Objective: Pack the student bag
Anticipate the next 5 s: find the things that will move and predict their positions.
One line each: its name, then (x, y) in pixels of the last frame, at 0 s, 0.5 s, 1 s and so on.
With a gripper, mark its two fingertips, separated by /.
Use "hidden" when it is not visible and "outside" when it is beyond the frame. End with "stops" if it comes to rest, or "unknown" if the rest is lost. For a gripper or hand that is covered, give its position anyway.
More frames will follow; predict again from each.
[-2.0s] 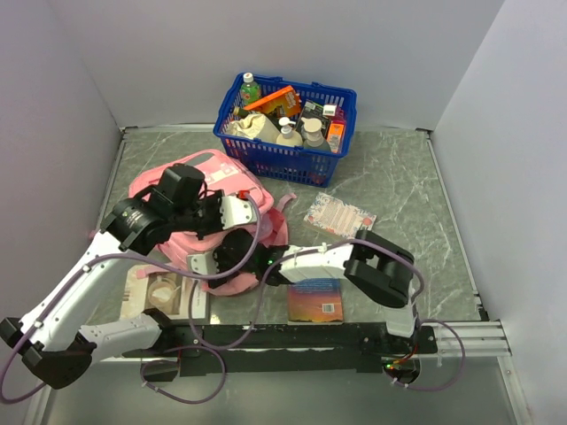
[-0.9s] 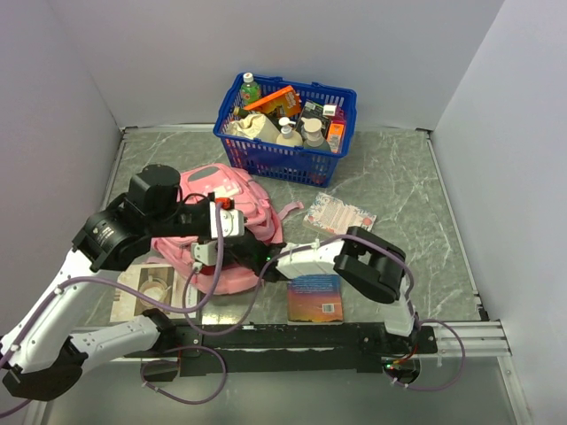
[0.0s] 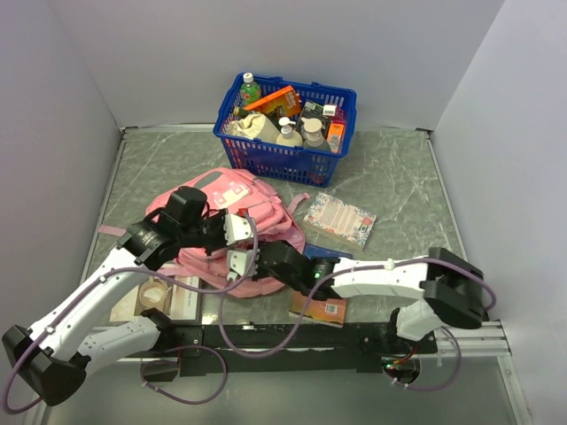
pink backpack: (227, 231) (219, 229) (211, 229) (210, 228) (210, 228) (210, 228) (221, 229) (231, 235) (239, 240) (242, 239) (243, 237)
pink and blue pencil case: (264, 246) (284, 242) (292, 242) (295, 244) (300, 244) (299, 248) (288, 256) (259, 254) (242, 261) hidden hidden
robot's left gripper: (238, 236)/(238, 236) (235, 228)/(235, 228) (226, 218)/(226, 218) (216, 251)/(217, 271) (214, 244)/(215, 262) (216, 246)/(216, 246) (222, 218)/(222, 218) (234, 228)/(234, 228) (238, 233)/(238, 233) (239, 225)/(239, 225) (249, 234)/(249, 234)
robot's right gripper: (257, 251)/(258, 243) (272, 261)/(273, 251) (280, 253)/(282, 244) (283, 258)/(286, 249) (290, 257)/(293, 248) (289, 260)/(292, 251) (277, 269)/(279, 260) (245, 266)/(245, 257) (226, 254)/(227, 246) (241, 257)/(256, 222) (241, 297)/(248, 275)

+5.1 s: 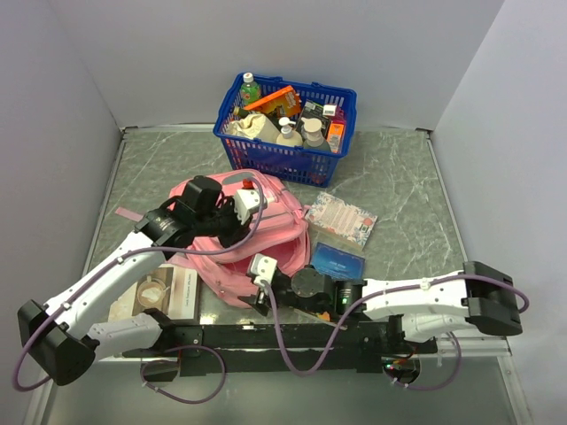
blue and orange book: (330, 286) (331, 285) (331, 285) (331, 285) (331, 285) (331, 285) (331, 285) (331, 285) (332, 285) (339, 286) (344, 286)
robot's left gripper: (252, 234)/(252, 234) (254, 234)/(254, 234) (254, 233)/(254, 233) (254, 233)/(254, 233) (239, 247)/(241, 253) (249, 239)/(249, 242) (205, 253)/(206, 266) (225, 267)/(220, 286) (228, 267)/(228, 267) (242, 247)/(242, 247) (247, 248)/(247, 248)
robot's right gripper: (237, 297)/(245, 276) (222, 284)/(230, 267) (220, 275)/(223, 269) (224, 275)/(224, 275) (243, 275)/(243, 275) (242, 283)/(244, 279) (244, 287)/(249, 279) (252, 289)/(258, 279) (252, 288)/(258, 278) (245, 284)/(251, 273) (236, 280)/(238, 276)

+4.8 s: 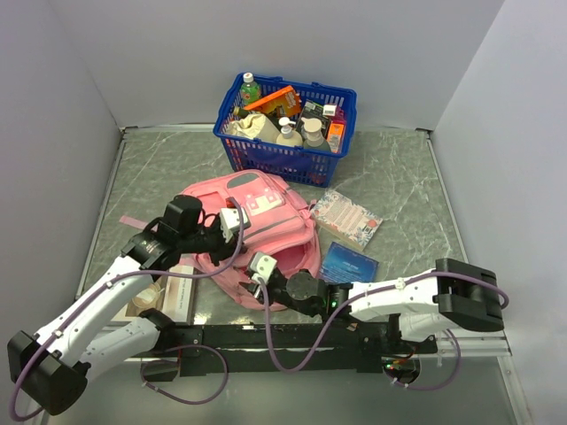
pink backpack: (252, 236) (252, 236) (252, 236) (253, 236) (255, 239) (255, 240) (253, 240) (253, 238) (251, 237) (237, 240) (233, 241)
blue and orange book: (343, 286) (344, 286) (345, 286) (346, 286) (352, 285) stops
robot's left gripper: (246, 248)/(246, 248) (247, 248)/(247, 248) (247, 247)/(247, 247) (247, 247)/(247, 247) (250, 252)/(250, 252) (242, 244)/(245, 270) (252, 279)/(249, 294) (259, 275)/(257, 285) (255, 276)/(255, 276) (239, 279)/(239, 279) (238, 263)/(236, 286)
robot's right gripper: (238, 282)/(243, 274) (236, 278)/(237, 276) (229, 277)/(234, 270) (240, 272)/(240, 272) (257, 281)/(257, 281) (269, 293)/(269, 293) (269, 290)/(269, 290) (269, 287)/(269, 287) (280, 280)/(280, 280) (297, 261)/(297, 261) (297, 247)/(297, 247)

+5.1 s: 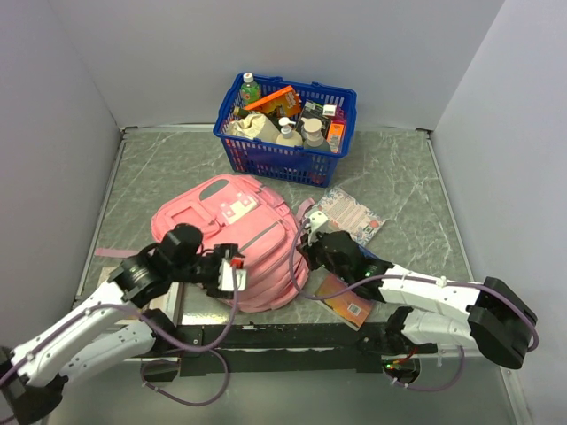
pink backpack: (232, 241) (232, 243) (233, 246) (237, 251) (243, 258) (242, 257) (234, 242) (229, 236) stops
robot's left gripper: (245, 259)/(242, 285) (287, 265)/(287, 284) (280, 259)/(283, 274) (280, 272)/(280, 272) (274, 289)/(274, 289) (272, 292)/(272, 292) (263, 250)/(263, 253) (213, 168)/(231, 190) (111, 222)/(143, 226) (83, 271)/(111, 264) (94, 277)/(119, 271)
robot's right gripper: (297, 246)/(297, 246) (296, 253)/(296, 253) (295, 254)/(295, 254) (296, 261)/(296, 261) (297, 246)/(297, 246) (288, 229)/(288, 229) (291, 200)/(318, 186) (278, 254)/(300, 233) (219, 273)/(234, 248) (225, 284)/(238, 261) (230, 284)/(242, 263)

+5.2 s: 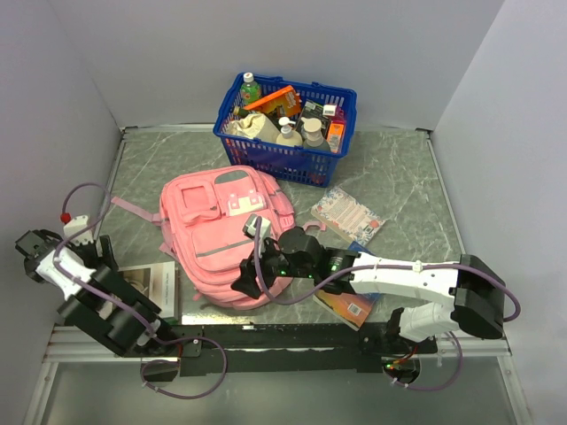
robot's left gripper: (90, 272)/(117, 267) (98, 269)/(121, 265) (99, 268)/(122, 265) (108, 265)/(109, 265) (121, 277)/(127, 278) (123, 254)/(139, 268) (136, 259)/(145, 275) (148, 268)/(150, 273) (142, 275)/(142, 275) (139, 262)/(141, 270) (138, 262)/(142, 275)
robot's right gripper: (231, 286)/(243, 266) (232, 286)/(243, 267) (231, 286)/(242, 268) (232, 286)/(242, 268) (232, 286)/(243, 269) (232, 289)/(242, 272) (231, 289)/(241, 272) (231, 290)/(241, 273) (231, 289)/(241, 273) (230, 288)/(240, 273) (225, 291)/(235, 276)

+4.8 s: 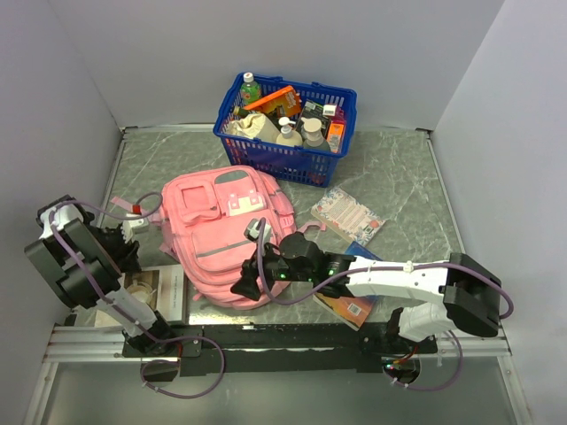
robot's left gripper: (138, 258)/(142, 269) (141, 269)/(143, 280) (140, 271)/(140, 272) (134, 266)/(134, 266) (115, 246)/(117, 248) (101, 251)/(103, 252) (100, 250)/(103, 251) (94, 240)/(97, 241) (93, 235)/(97, 237) (90, 233)/(96, 234) (88, 230)/(95, 232)
robot's right gripper: (230, 290)/(239, 274) (214, 285)/(224, 271) (211, 285)/(222, 271) (212, 285)/(222, 272) (177, 293)/(188, 278) (168, 300)/(178, 294) (177, 294)/(191, 284) (193, 293)/(193, 293) (204, 286)/(204, 286) (207, 281)/(219, 271) (190, 266)/(201, 261)

